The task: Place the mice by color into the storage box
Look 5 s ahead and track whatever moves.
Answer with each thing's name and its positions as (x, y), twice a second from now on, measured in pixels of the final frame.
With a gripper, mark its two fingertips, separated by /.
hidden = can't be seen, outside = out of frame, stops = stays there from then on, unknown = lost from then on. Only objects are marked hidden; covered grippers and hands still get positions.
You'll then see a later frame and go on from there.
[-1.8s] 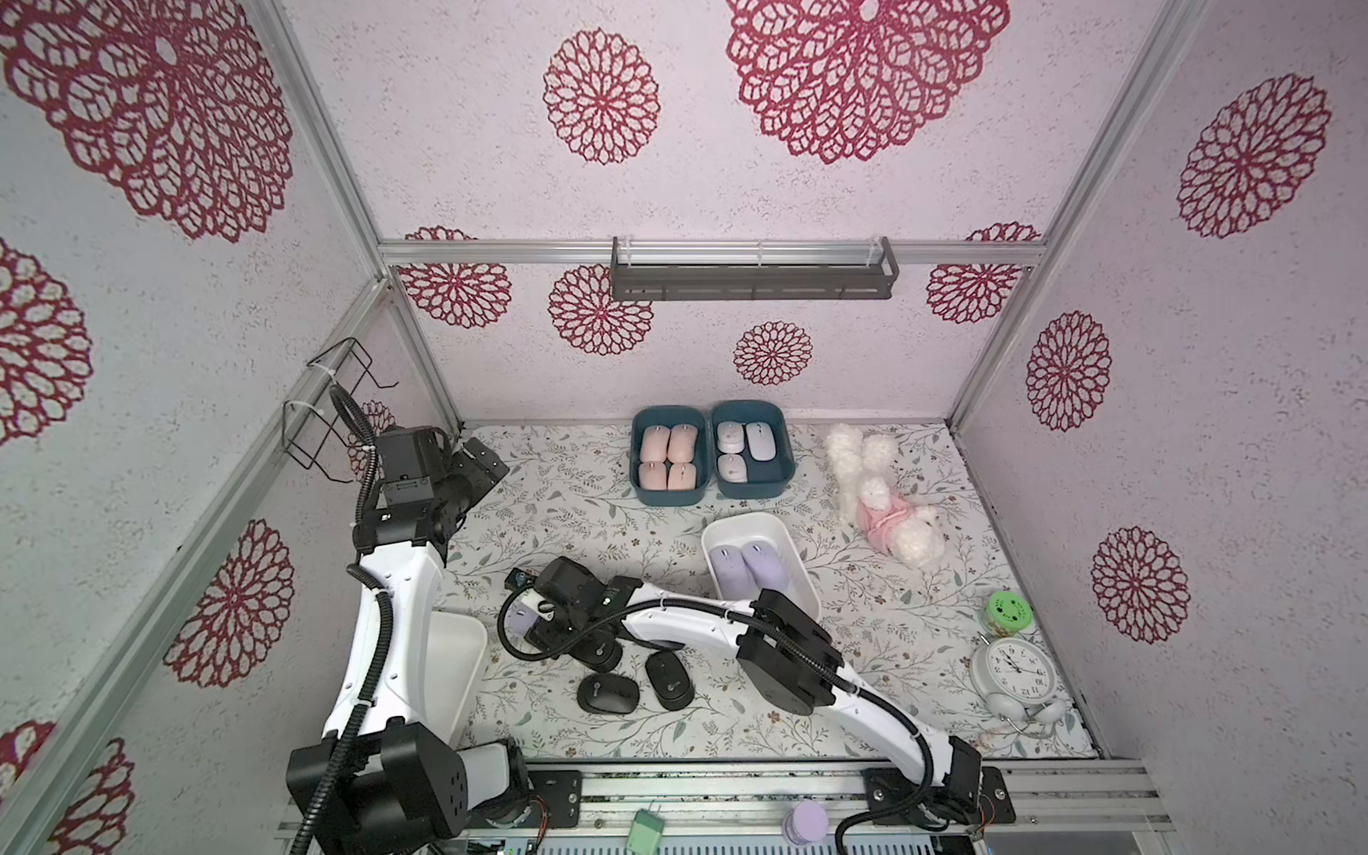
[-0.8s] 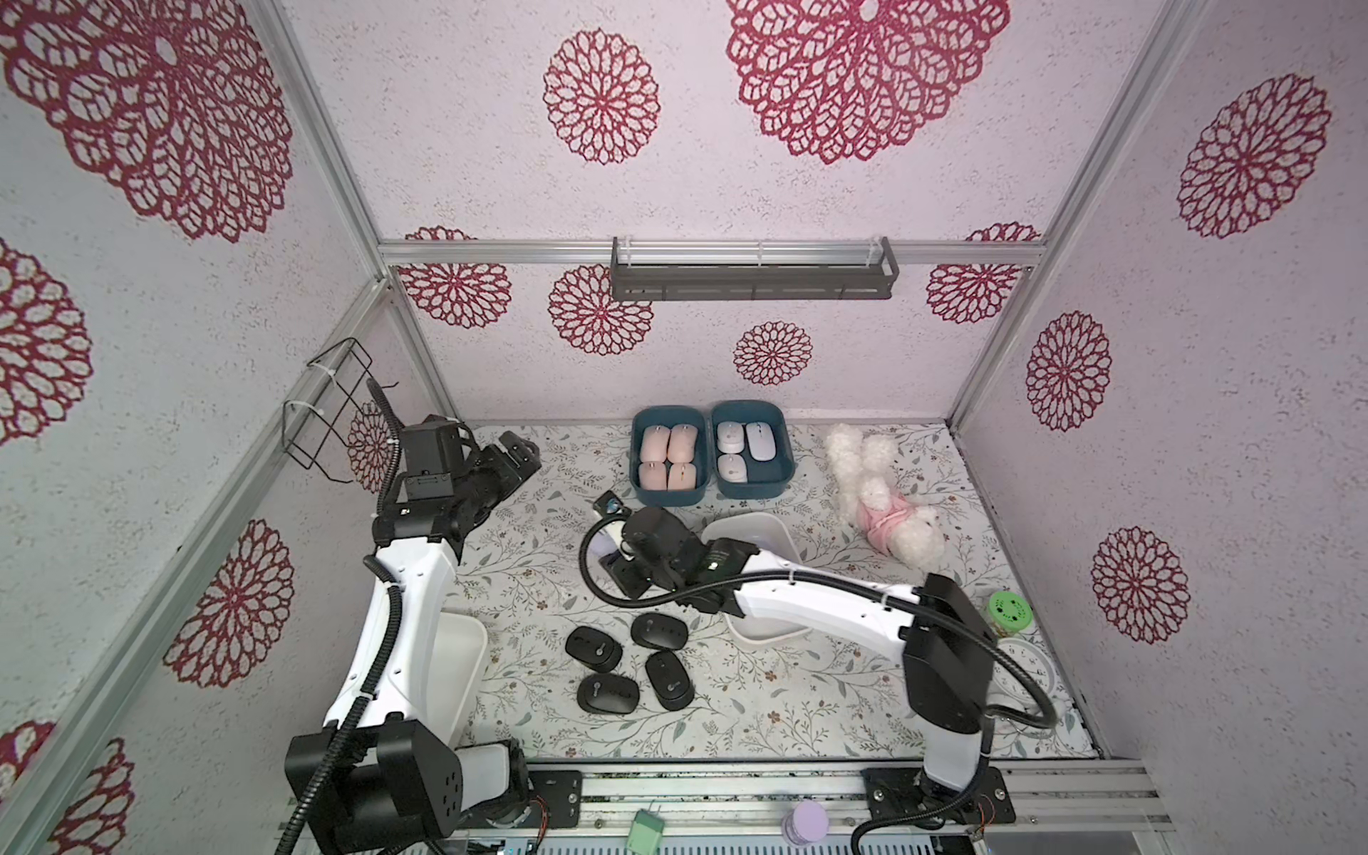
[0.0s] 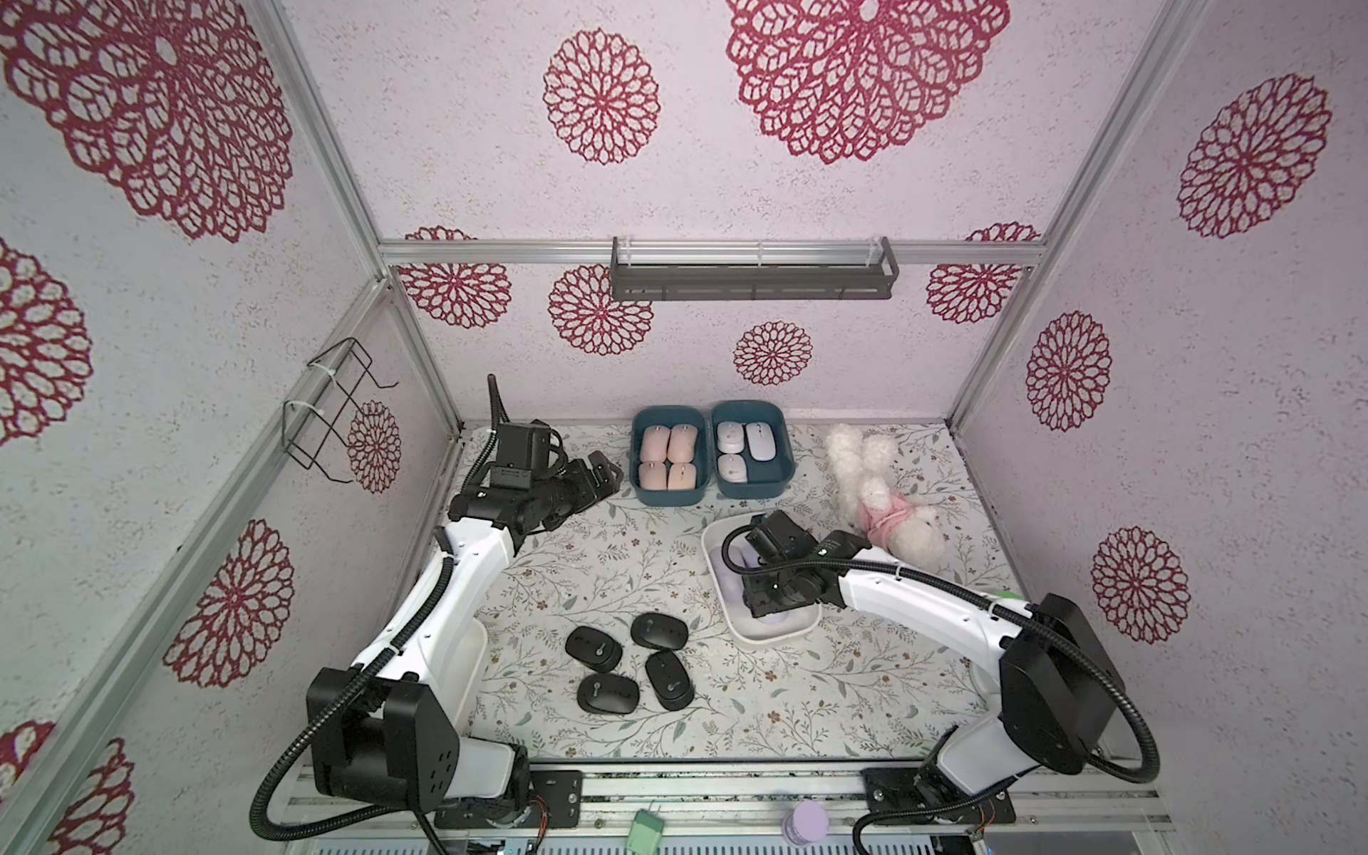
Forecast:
lavender mouse: (731, 569) (731, 569) (731, 569) (731, 569) (743, 561) (759, 551) stops
lavender mouse: hidden hidden hidden (765, 564) (778, 562) (793, 560) stops
white storage box: (759, 575) (759, 575) (759, 575) (759, 575) (769, 571) (782, 566) stops
white storage box: (421, 690) (421, 690) (421, 690) (421, 690) (421, 690) (421, 690) (421, 690) (425, 690) (443, 684) (463, 657) (501, 578)
robot's left gripper: (579, 501)/(622, 474) (579, 500)/(622, 474) (576, 499)/(620, 474) (556, 496)/(602, 470) (526, 502)/(569, 470) (489, 558)/(533, 517) (467, 664)/(506, 609) (476, 676)/(512, 624) (502, 629)/(525, 608) (511, 615)/(517, 610) (550, 512)/(553, 509)
robot's right gripper: (747, 601)/(776, 595) (742, 618)/(770, 612) (735, 606)/(772, 600) (799, 578)/(824, 575) (820, 596)/(825, 596) (832, 597)/(837, 597) (813, 562)/(850, 565) (813, 548)/(853, 551) stops

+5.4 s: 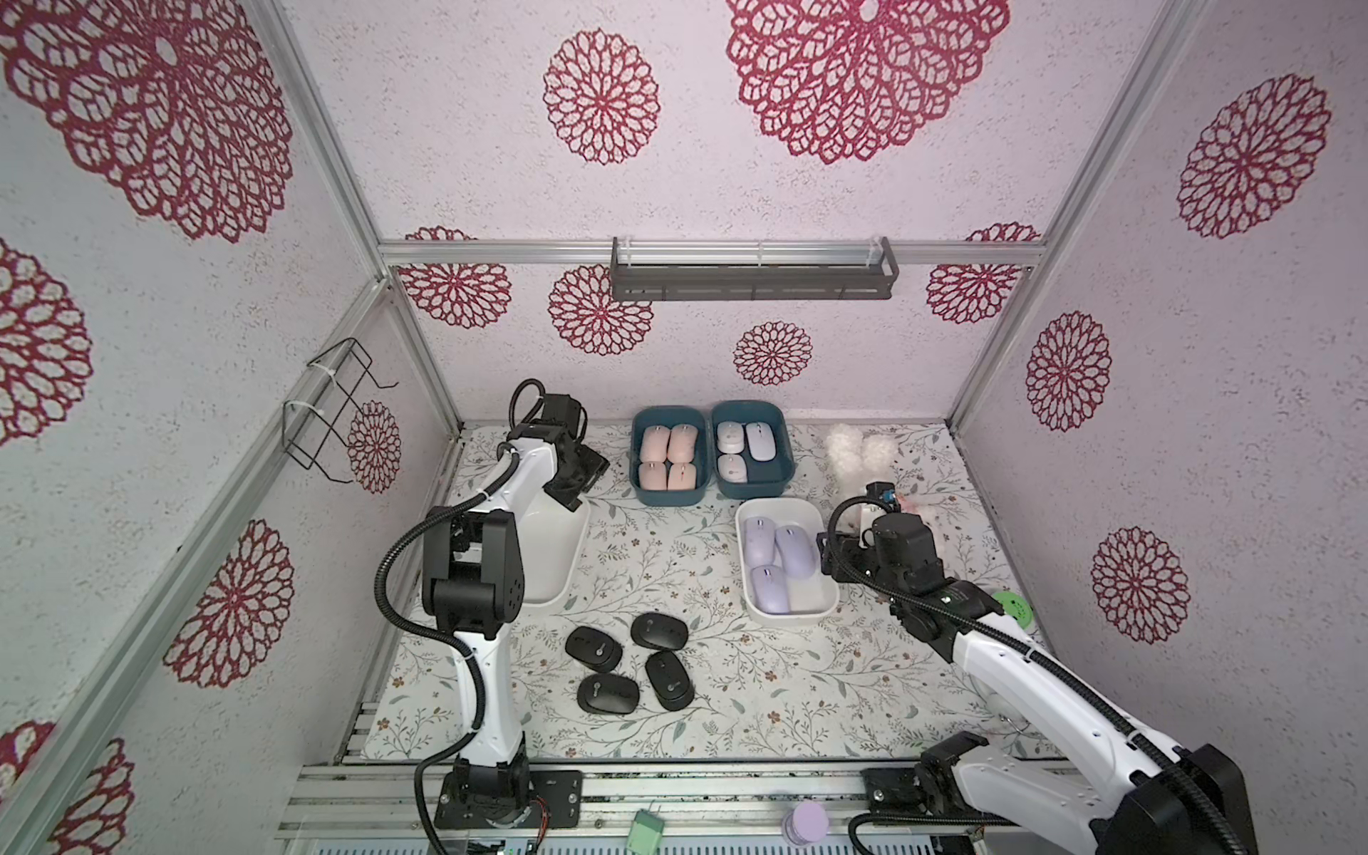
white storage box: (541, 549) (534, 545) (541, 545) (592, 541) stops
robot's left gripper: (578, 501)/(599, 473) (444, 516)/(482, 473) (495, 554)/(537, 525) (536, 559)/(580, 532) (485, 524)/(531, 487) (499, 522)/(534, 480) (517, 518)/(545, 476) (520, 515)/(547, 473) (526, 522)/(552, 480) (552, 547)/(579, 506) (556, 532)/(585, 494)
robot's right gripper: (819, 538)/(856, 540) (812, 540)/(851, 542) (811, 541)/(849, 543) (798, 539)/(834, 538) (695, 599)/(728, 578) (643, 676)/(677, 646) (645, 689)/(681, 660) (657, 694)/(691, 668) (659, 666)/(687, 645) (642, 536)/(673, 528) (612, 530)/(641, 521)

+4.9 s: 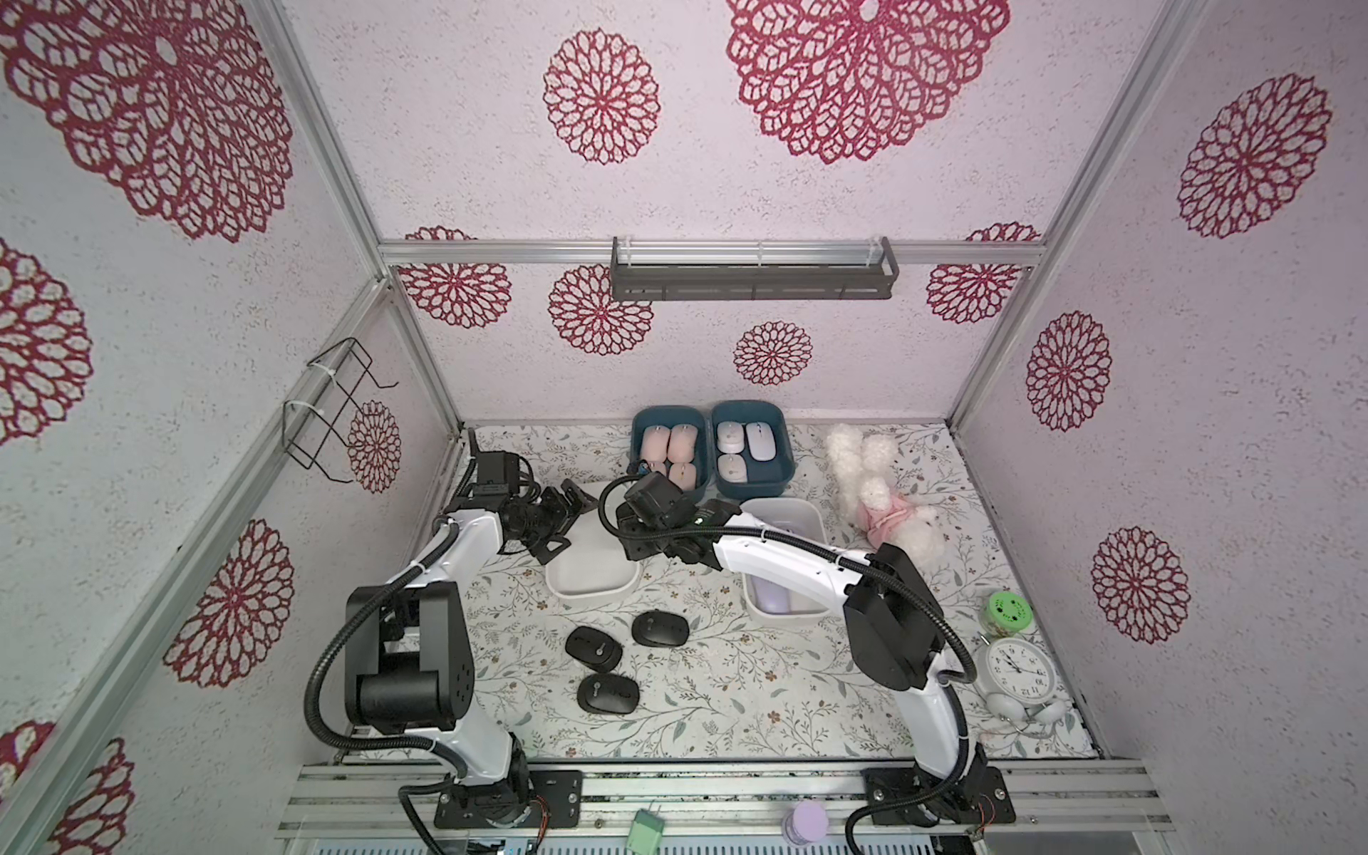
white storage box: (592, 541) (592, 541) (607, 537) stops
robot's left gripper: (569, 542)/(597, 503) (517, 539)/(548, 498) (548, 548)/(571, 527) (563, 552)/(566, 549) (568, 557)/(585, 549) (509, 547)/(556, 517) (490, 544)/(536, 509) (501, 538)/(543, 501) stops
robot's right gripper: (622, 534)/(651, 525) (593, 524)/(621, 515) (600, 531)/(627, 523) (608, 546)/(636, 536) (608, 550)/(635, 540) (590, 538)/(617, 529) (582, 541)/(610, 532) (586, 537)/(613, 527) (607, 540)/(617, 535) (603, 555)/(613, 550) (618, 562)/(639, 548)

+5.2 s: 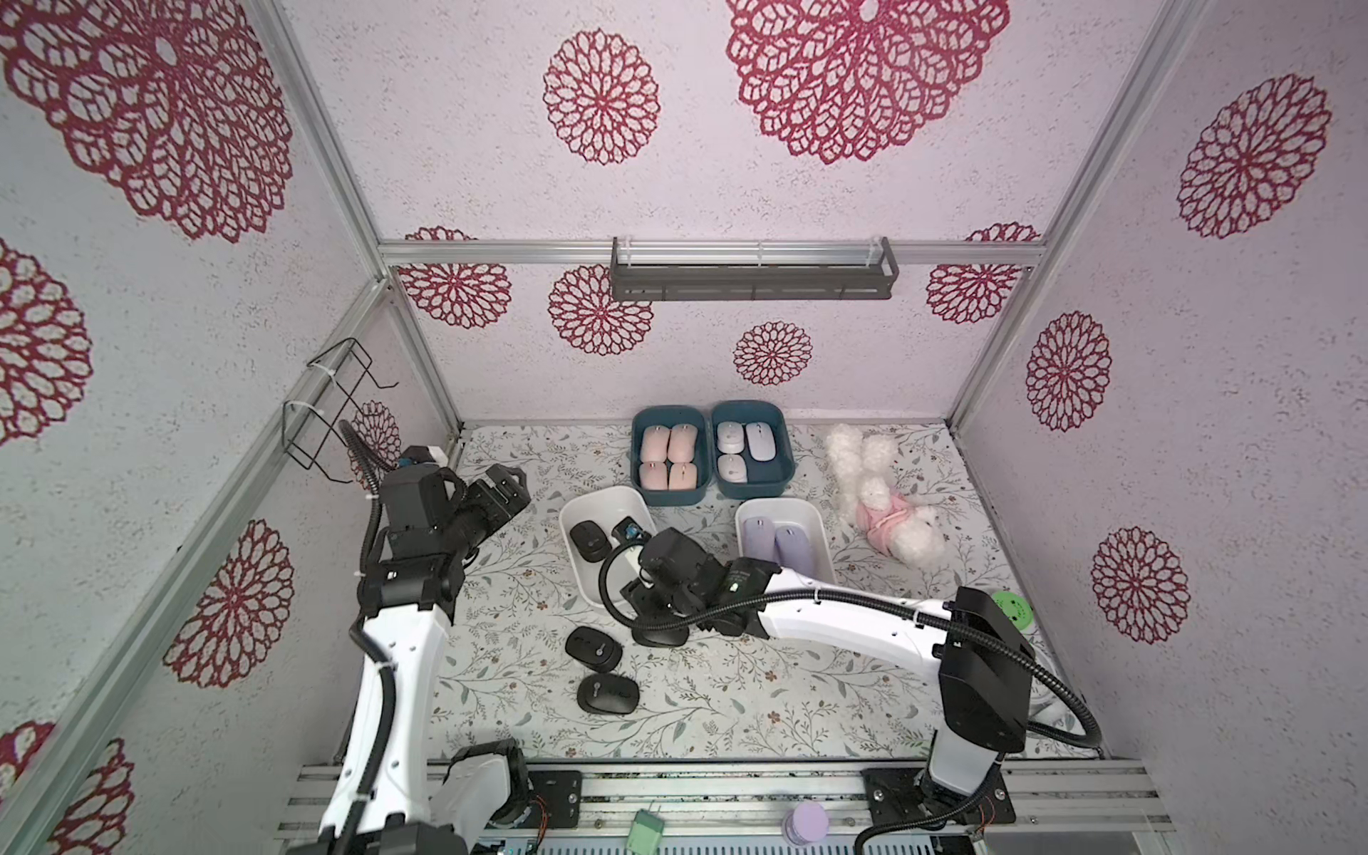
robot's right gripper: (623, 594)/(645, 574) (604, 680)/(631, 643) (584, 668)/(610, 635) (590, 671)/(609, 644) (578, 634)/(602, 607) (617, 540)/(644, 526) (603, 530)/(630, 518) stops

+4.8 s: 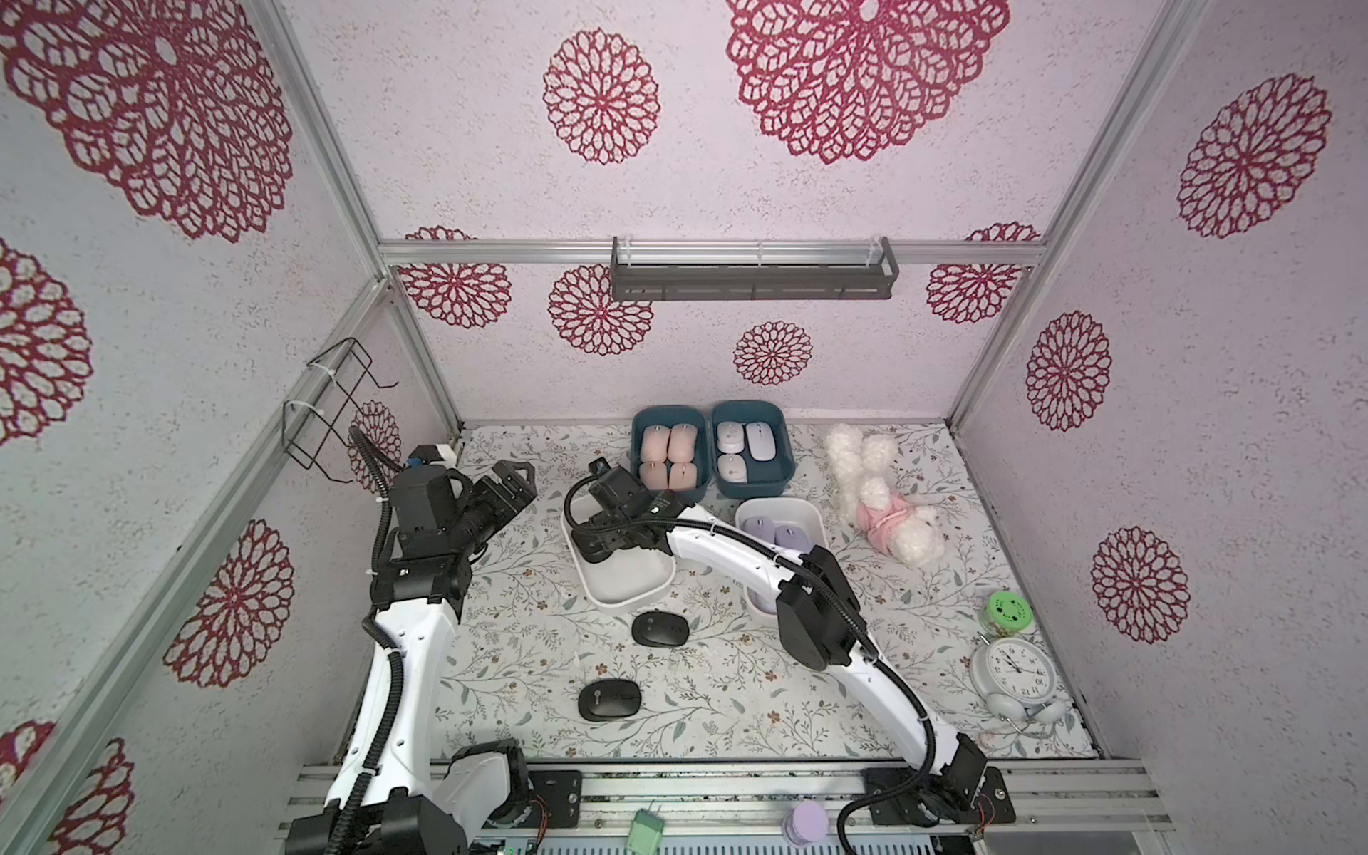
robot's left gripper: (495, 502)/(532, 467) (535, 502)/(571, 472) (529, 507)/(569, 477) (513, 503)/(555, 472) (508, 503)/(551, 471) stops
robot's right gripper: (599, 526)/(629, 509) (634, 577)/(668, 548) (628, 686)/(653, 648) (616, 747)/(639, 698) (635, 688)/(663, 647) (605, 665)/(638, 627) (585, 683)/(618, 644) (620, 686)/(655, 652) (618, 676)/(649, 652) (620, 678)/(646, 655) (607, 577)/(637, 561)

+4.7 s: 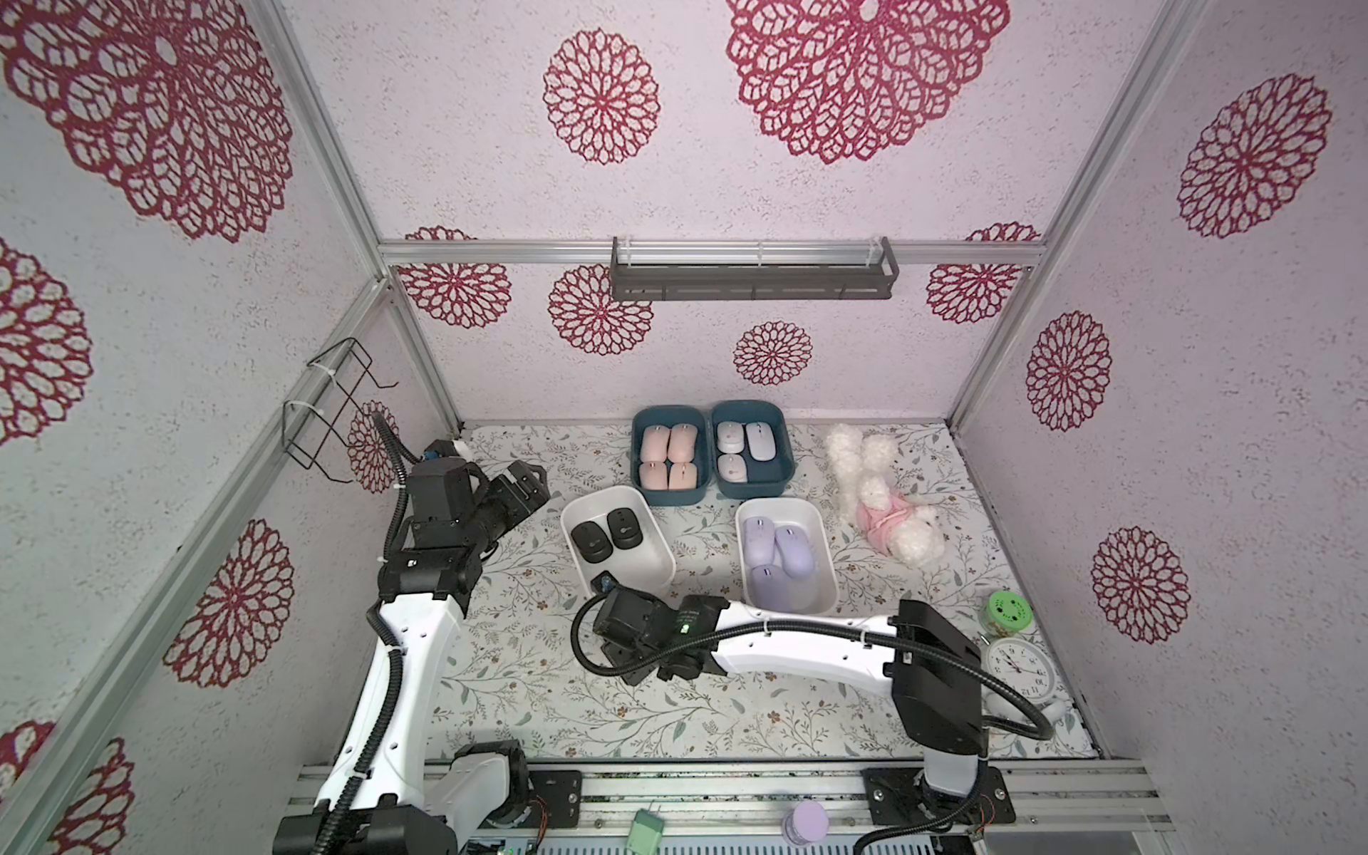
robot's left gripper: (500, 504)/(542, 471) (501, 510)/(541, 475) (501, 512)/(537, 475) (501, 512)/(537, 474) (502, 512)/(538, 475) (508, 503)/(544, 470) (542, 444)/(583, 416) (521, 472)/(562, 443) stops
robot's right gripper: (614, 653)/(643, 630) (603, 565)/(632, 551) (597, 582)/(624, 569) (591, 584)/(623, 569) (598, 572)/(629, 557) (657, 563)/(696, 542) (673, 608)/(710, 586) (641, 630)/(673, 606) (604, 651)/(632, 623) (618, 646)/(650, 613) (630, 631)/(663, 600)

